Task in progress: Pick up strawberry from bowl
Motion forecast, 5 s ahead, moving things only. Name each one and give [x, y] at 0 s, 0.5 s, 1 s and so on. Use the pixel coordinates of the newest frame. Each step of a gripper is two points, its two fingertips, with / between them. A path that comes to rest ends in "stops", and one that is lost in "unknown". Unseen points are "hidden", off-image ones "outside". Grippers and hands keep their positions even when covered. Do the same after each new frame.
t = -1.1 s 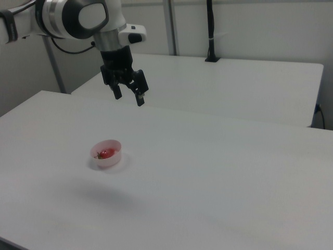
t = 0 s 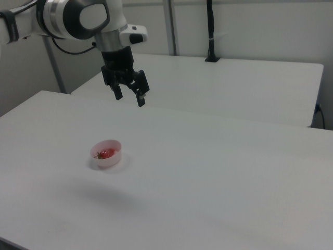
red strawberry: [106, 154] [106, 154] [106, 154] [106, 154] [106, 154] [106, 154] [106, 154] [104, 153] [111, 151] [123, 147] [134, 143]
gripper: [142, 105]/[121, 99] [142, 106]/[121, 100] [140, 111]/[118, 107] [122, 116]/[100, 111] [115, 134]/[99, 129] [108, 147]/[96, 142] [109, 153]/[99, 149] [110, 157]/[101, 154] [109, 156]/[102, 154] [113, 142]/[106, 139] [147, 153]/[137, 149]

